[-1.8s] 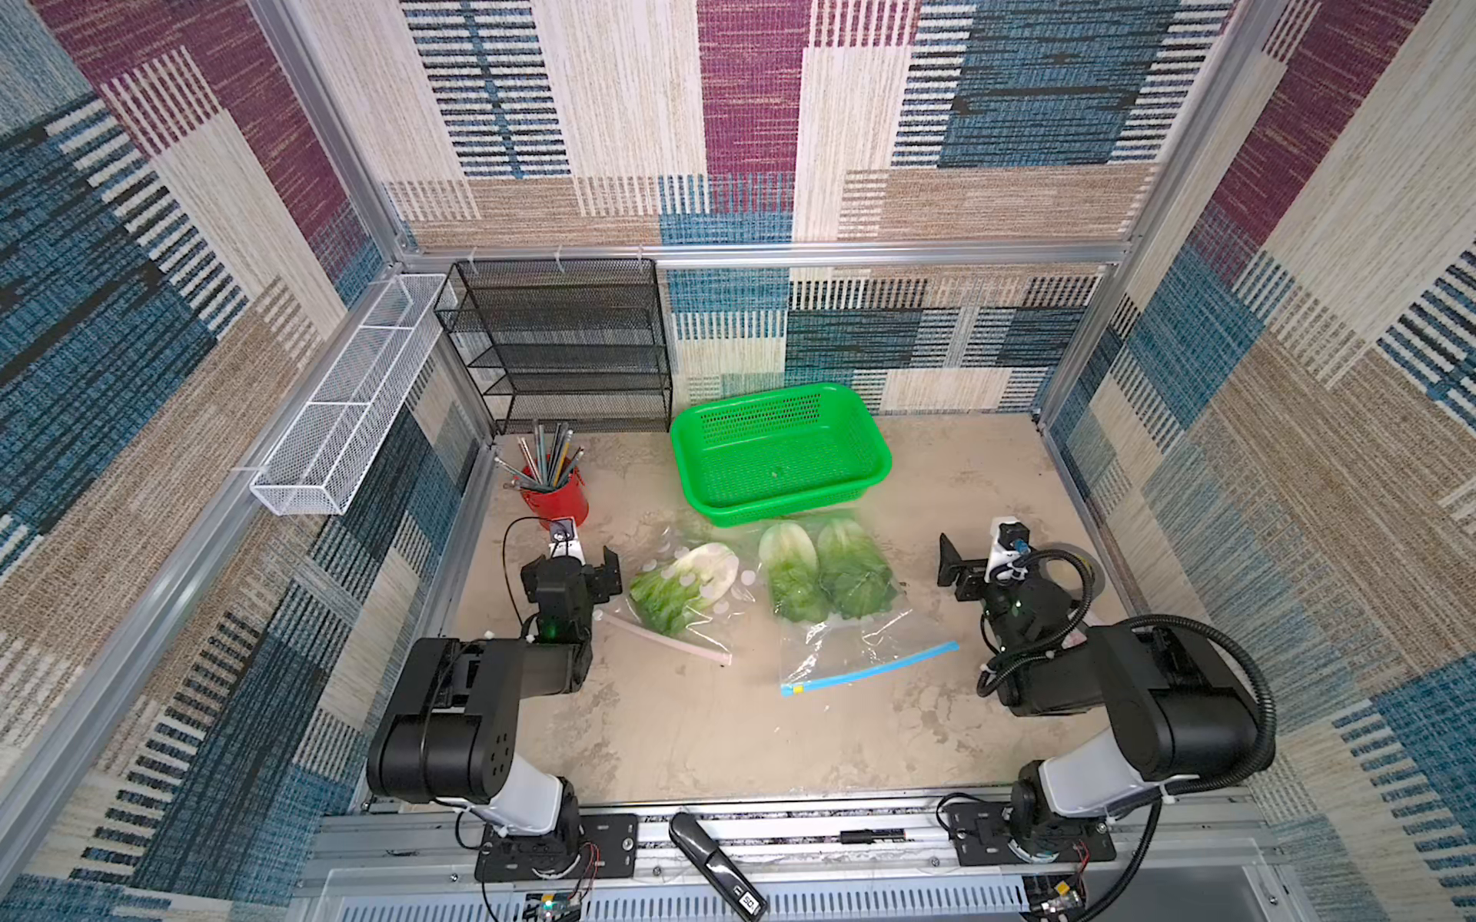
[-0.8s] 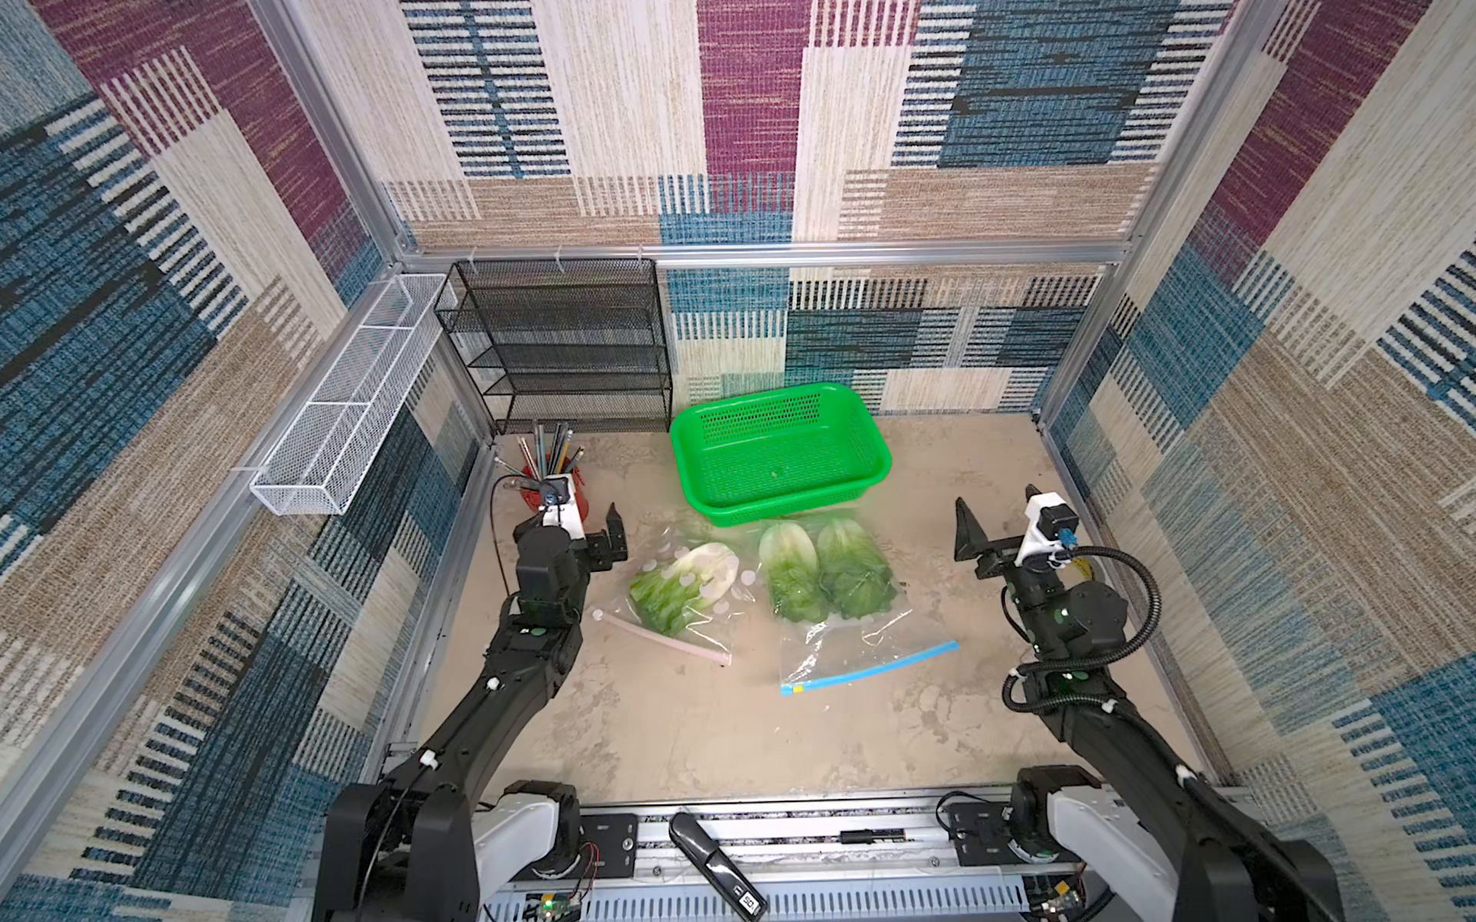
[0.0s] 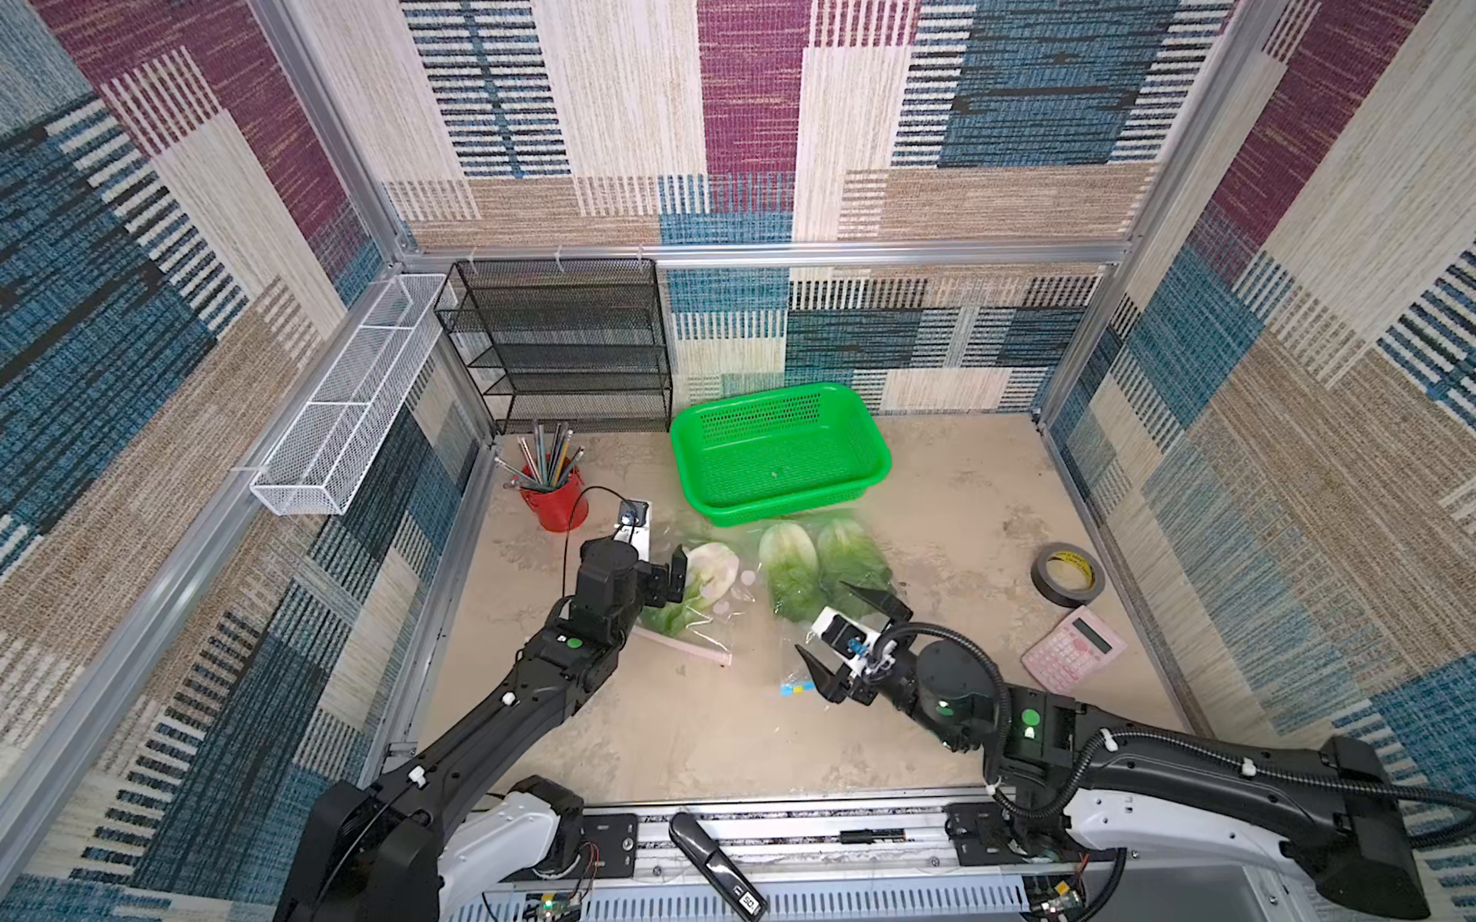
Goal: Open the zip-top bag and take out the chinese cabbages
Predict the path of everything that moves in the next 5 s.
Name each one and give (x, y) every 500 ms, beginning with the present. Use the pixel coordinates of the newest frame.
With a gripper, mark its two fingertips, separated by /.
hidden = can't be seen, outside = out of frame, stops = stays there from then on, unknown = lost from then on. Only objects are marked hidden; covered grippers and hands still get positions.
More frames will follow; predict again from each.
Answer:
robot's left gripper: (616, 538)/(678, 548) (607, 540)/(671, 548) (606, 544)/(670, 551) (604, 544)/(669, 550) (612, 551)/(674, 558) (693, 570)/(728, 589) (752, 597)/(779, 633) (789, 583)/(805, 611) (799, 590)/(808, 606) stops
robot's right gripper: (800, 643)/(841, 585) (798, 719)/(817, 659) (808, 717)/(819, 672) (810, 684)/(818, 653) (798, 653)/(800, 646) (796, 637)/(796, 636) (810, 609)/(810, 608) (810, 610)/(810, 609) (812, 606)/(813, 605) stops

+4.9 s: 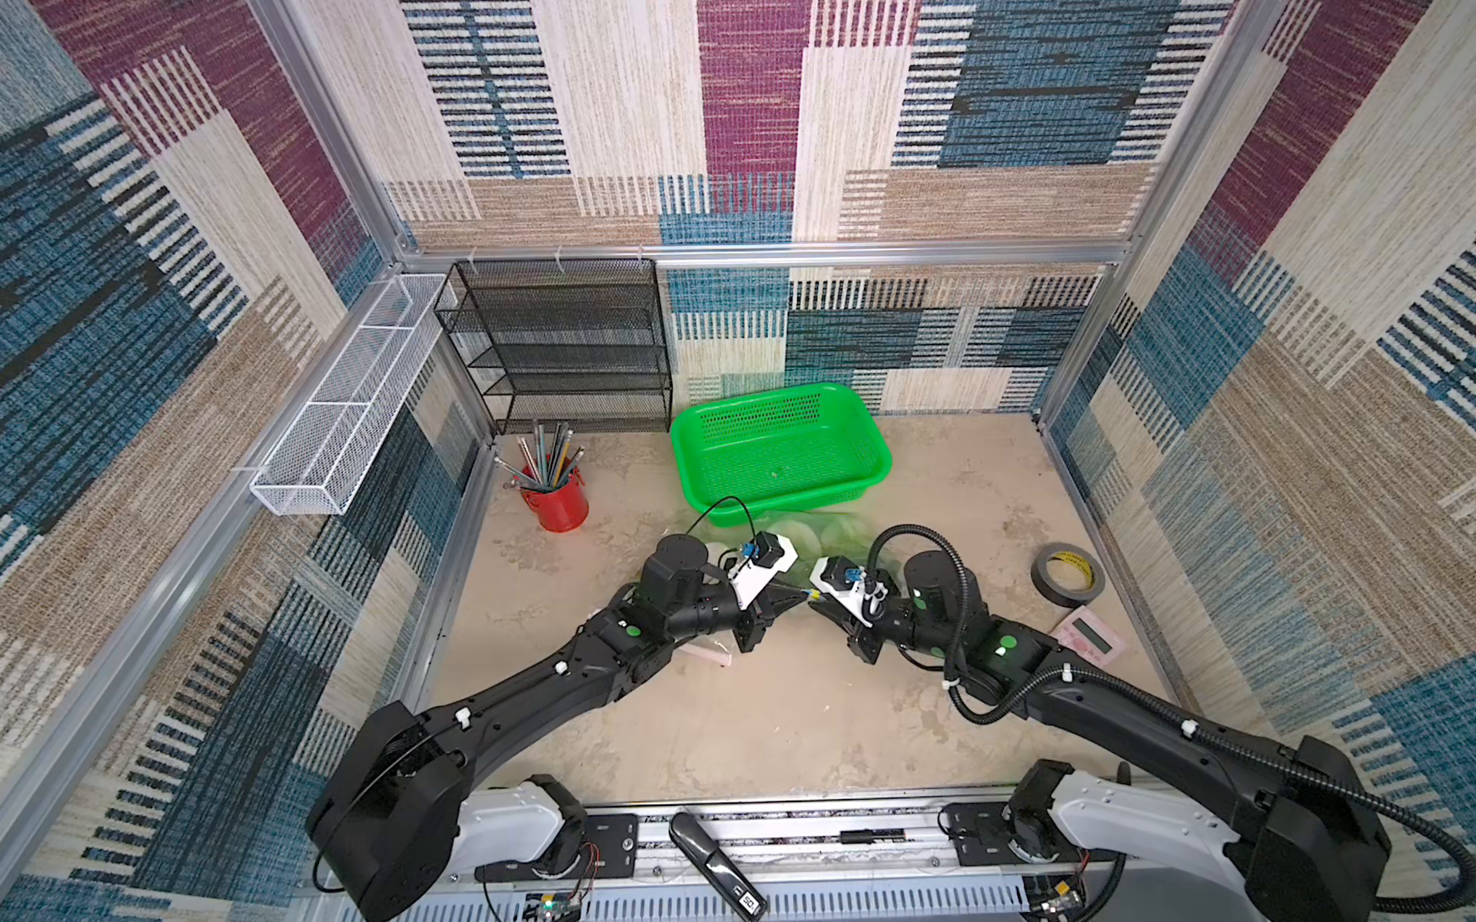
robot's left gripper: (805, 595)/(807, 597) (808, 593)/(808, 595) (807, 595)/(808, 597) (806, 594)/(807, 595) (806, 595)/(807, 597) (803, 597)/(804, 598) (798, 598)/(799, 600) (786, 590)/(787, 592) (773, 577)/(775, 578) (764, 569)/(765, 570) (759, 567)/(760, 568)
robot's right gripper: (809, 604)/(813, 598) (809, 602)/(816, 586) (811, 608)/(815, 595) (814, 604)/(817, 595) (814, 601)/(817, 595) (814, 602)/(815, 598) (824, 609)/(826, 605) (844, 609)/(846, 605) (870, 612)/(872, 607) (900, 621)/(902, 617) (927, 630)/(929, 626)

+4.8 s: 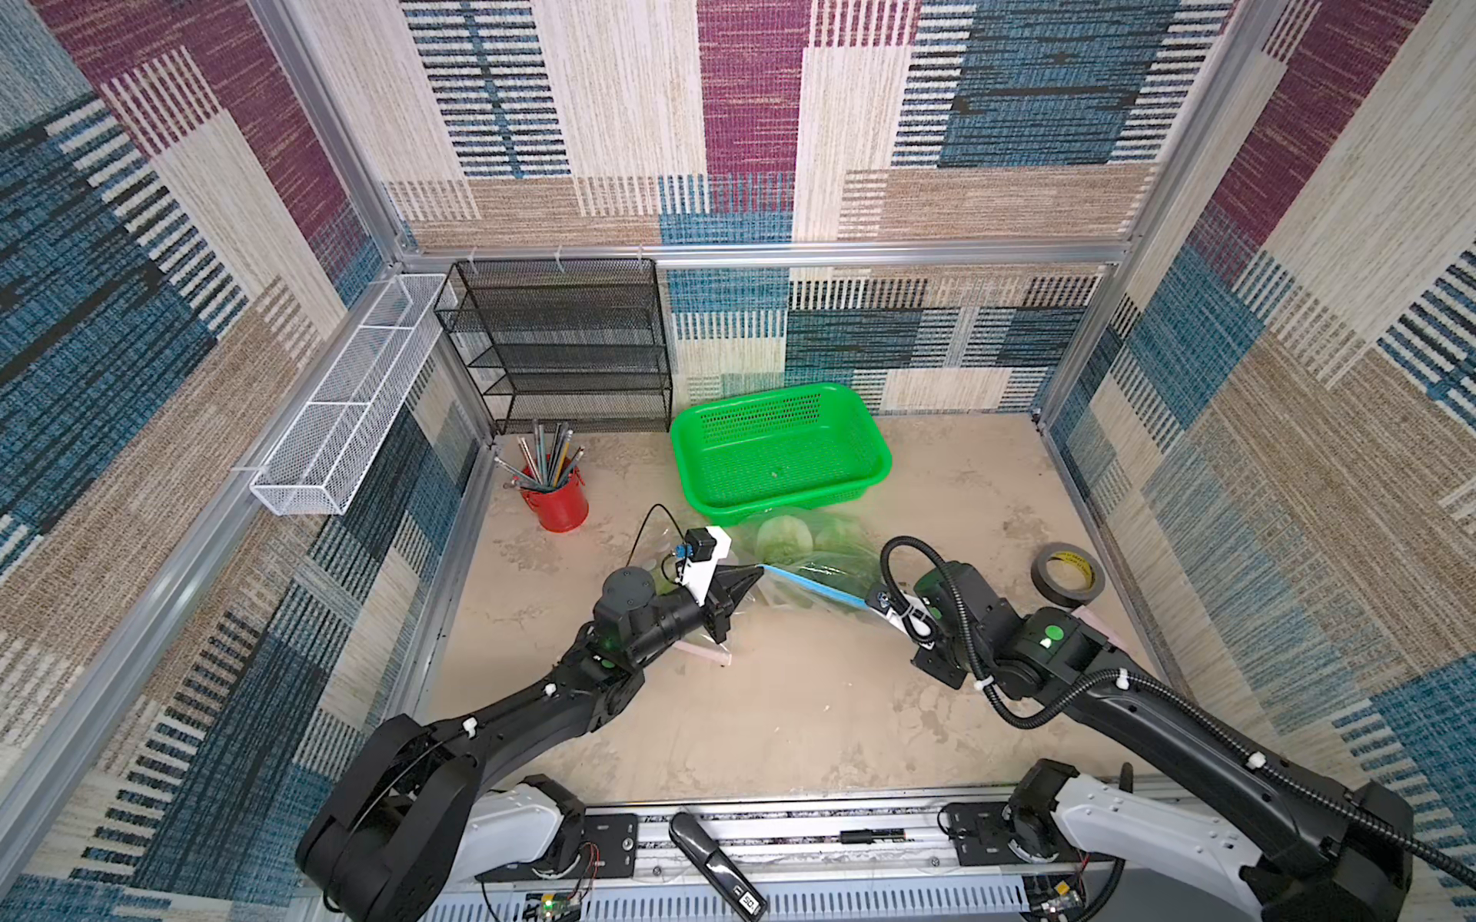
robot's left gripper: (759, 568)/(761, 569) (760, 568)/(761, 570) (757, 573)/(758, 575) (717, 528)/(749, 557) (775, 554)/(789, 577) (783, 559)/(791, 580) (788, 575)/(795, 596) stops
robot's right gripper: (922, 631)/(924, 627) (928, 628)/(931, 624) (912, 611)/(914, 607) stops

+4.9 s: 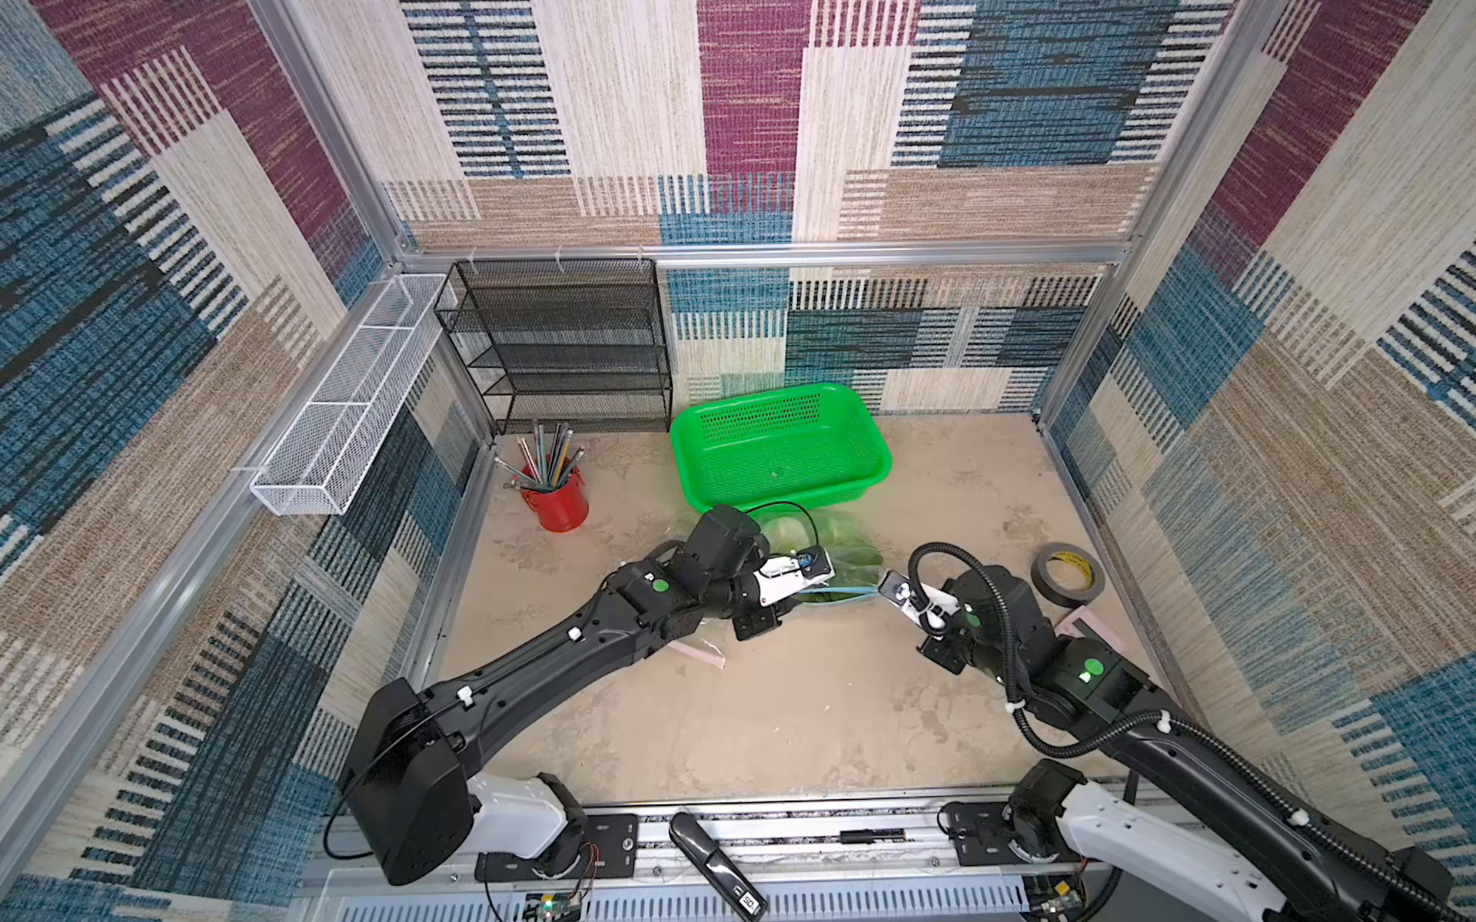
clear bag with blue zipper: (816, 562) (816, 562) (816, 562) (816, 562) (818, 562) (821, 564) (834, 574) (841, 576) stops
pale green chinese cabbage: (786, 560) (786, 560) (786, 560) (786, 560) (788, 562) (792, 564) (803, 570) (810, 575) stops
robot's left gripper: (793, 585)/(799, 604) (794, 582)/(800, 602) (796, 577)/(802, 597) (793, 576)/(798, 594) (790, 579)/(793, 588) (795, 589)/(795, 591) (824, 603)/(825, 605) (853, 593)/(855, 595) (866, 583)/(867, 584) (872, 576)/(874, 577) (890, 581)/(892, 582)
robot's right gripper: (915, 602)/(918, 597) (915, 602)/(918, 597) (915, 602)/(918, 597) (915, 601)/(918, 597) (917, 600)/(920, 595) (920, 603)/(924, 597) (913, 604)/(933, 580) (888, 567)/(913, 553) (885, 597)/(900, 595) (875, 601)/(893, 602) (877, 581)/(895, 588)

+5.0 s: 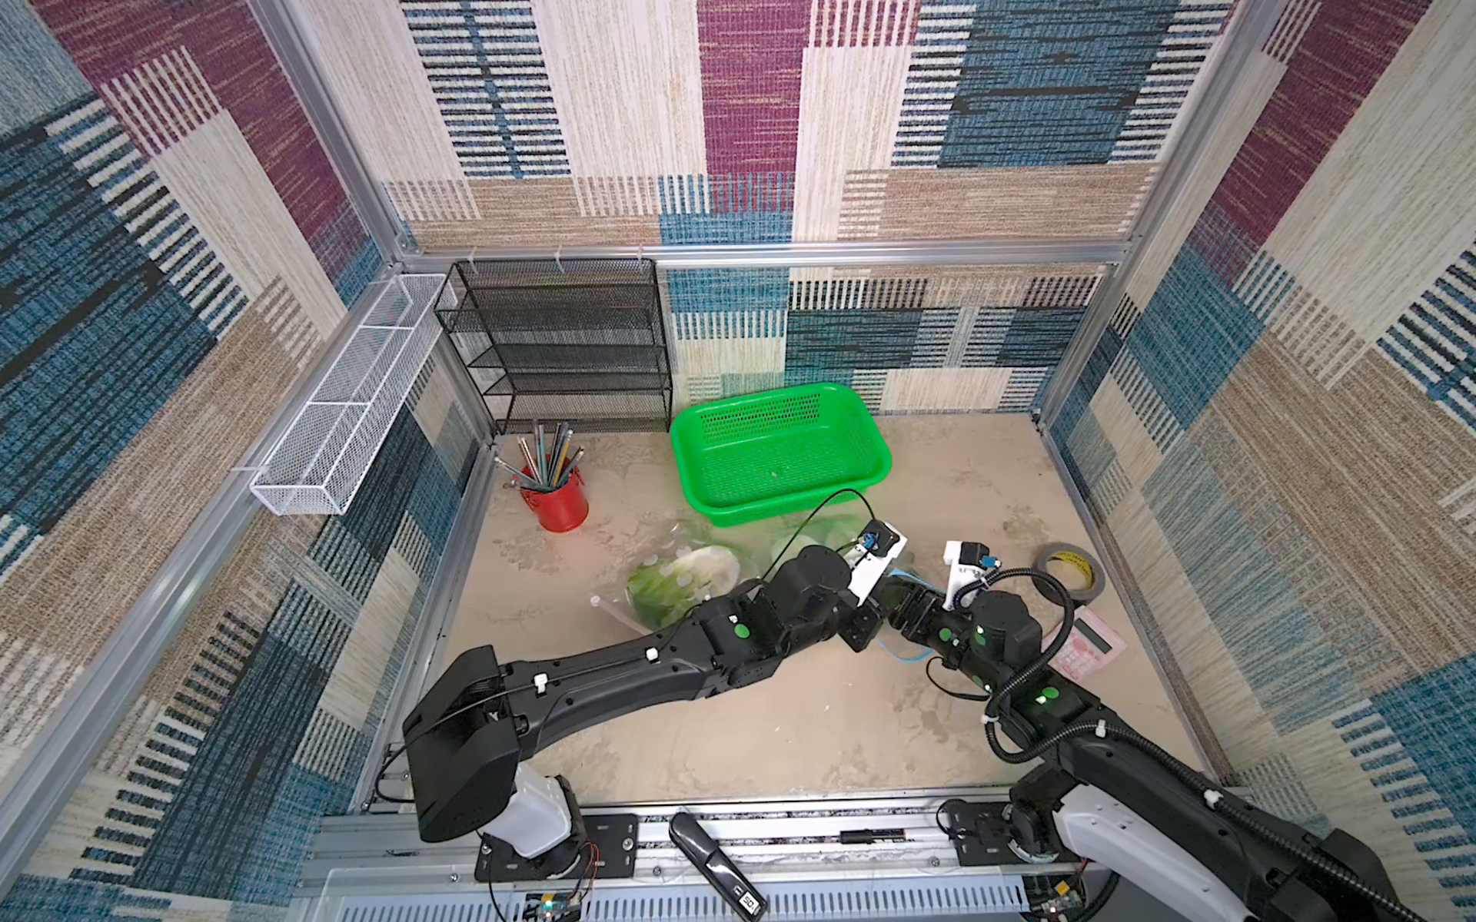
robot's left gripper: (890, 581)/(892, 582) (903, 578)/(905, 580) (910, 595)/(911, 597) (911, 611)/(912, 613) (922, 624)/(924, 626) (922, 622)/(925, 625) (810, 535)/(857, 565) (787, 529)/(823, 543) (795, 540)/(824, 551) (793, 541)/(817, 550) (806, 549)/(808, 550)

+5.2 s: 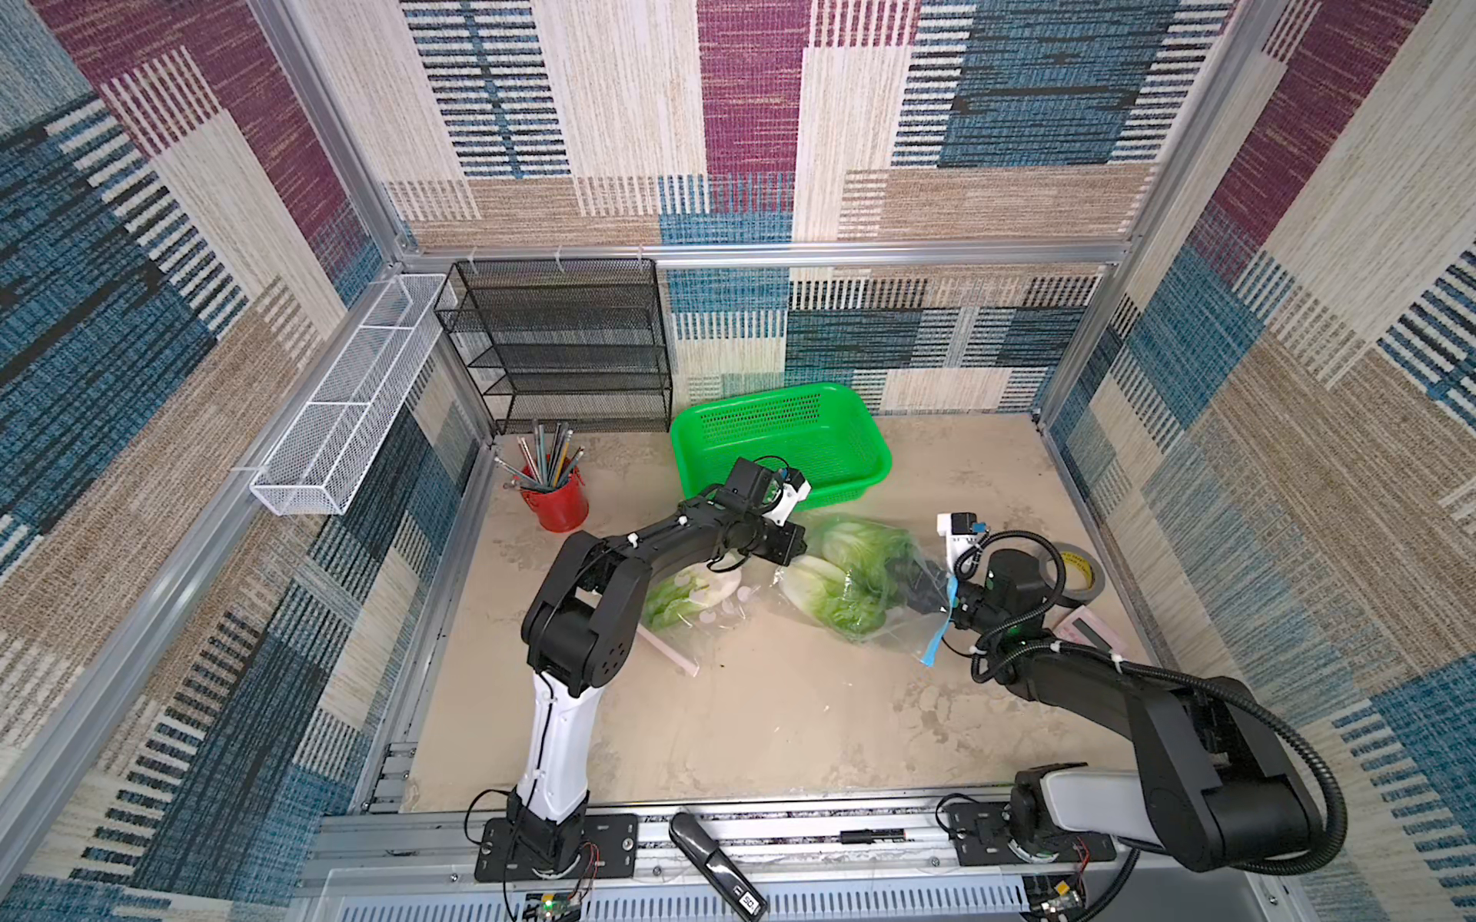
robot's left gripper: (806, 549)/(807, 550) (797, 540)/(798, 540) (799, 546)/(818, 552) (814, 562)/(821, 564) (812, 556)/(813, 556) (793, 541)/(794, 541) (780, 543)/(782, 543) (773, 541)/(774, 541) (781, 544)/(783, 544) (778, 543)/(779, 544) (768, 545)/(770, 545)

